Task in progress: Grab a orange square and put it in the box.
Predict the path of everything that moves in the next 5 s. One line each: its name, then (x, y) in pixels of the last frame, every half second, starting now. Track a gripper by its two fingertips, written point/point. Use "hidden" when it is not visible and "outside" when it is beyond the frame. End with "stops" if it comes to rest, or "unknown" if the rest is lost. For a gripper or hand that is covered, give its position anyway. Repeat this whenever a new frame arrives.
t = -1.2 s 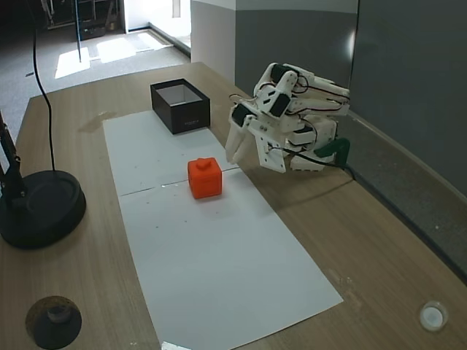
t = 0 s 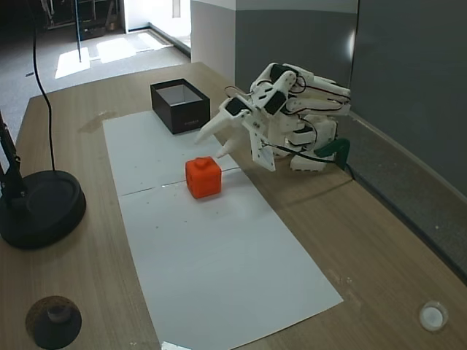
orange cube: (204, 178) (204, 178) (204, 178) (202, 161) (195, 120) (188, 79) (185, 84) (183, 101) (182, 109) stops
white robot gripper: (196, 143)/(217, 157) (192, 157)/(218, 163) (188, 172)/(220, 170) (184, 163)/(216, 158) (181, 121)/(207, 120) (177, 78)/(197, 82) (175, 83)/(193, 88) (170, 85)/(188, 92) (197, 63)/(207, 69) (235, 50)/(239, 55) (256, 55)/(257, 61)

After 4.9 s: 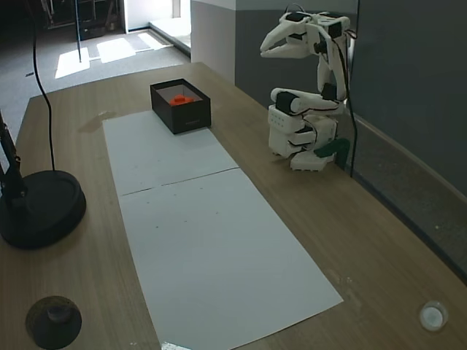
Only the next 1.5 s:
white robot gripper: (260, 50)/(261, 55) (239, 79)/(239, 85) (227, 128)/(229, 133) (231, 158)/(235, 161)

